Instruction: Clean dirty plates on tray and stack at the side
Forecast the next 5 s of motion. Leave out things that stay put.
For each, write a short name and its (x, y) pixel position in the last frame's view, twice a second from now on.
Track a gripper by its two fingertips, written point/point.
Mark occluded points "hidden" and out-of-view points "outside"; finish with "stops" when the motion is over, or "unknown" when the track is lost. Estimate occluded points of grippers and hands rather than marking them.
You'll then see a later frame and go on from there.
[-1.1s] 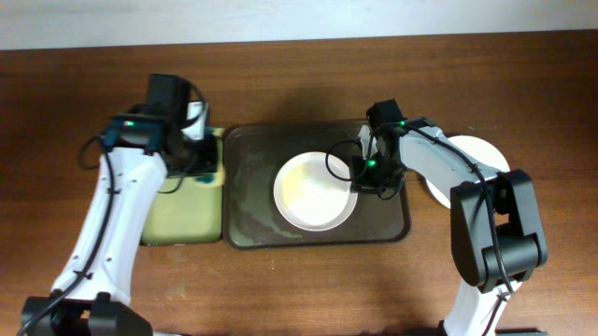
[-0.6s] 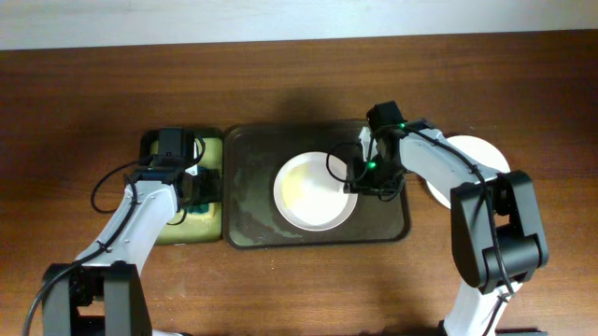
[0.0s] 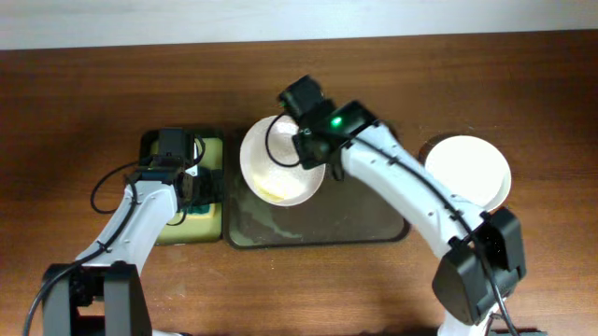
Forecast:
white plate with yellow smear: (282, 161) (273, 154) (370, 127) (464, 165) (457, 163) stops
plain white plate: (467, 174) (467, 174) (467, 174) (463, 170) (458, 166) stops
robot's left gripper: (172, 194)/(215, 186) (172, 194)/(215, 186) (172, 194)/(214, 186) (172, 195)/(214, 187) (172, 195)/(214, 187) (172, 195)/(214, 187) (171, 195)/(214, 187) (171, 195)/(214, 187) (169, 188)/(213, 180) (108, 265)/(170, 253) (129, 218)/(174, 203)
robot's right gripper: (321, 144)/(322, 144) (274, 129)/(274, 129) (411, 129)/(411, 129) (500, 191)/(501, 191) (405, 167)/(445, 181) (375, 189)/(424, 170) (413, 206)/(472, 183) (403, 209)/(452, 198) stops

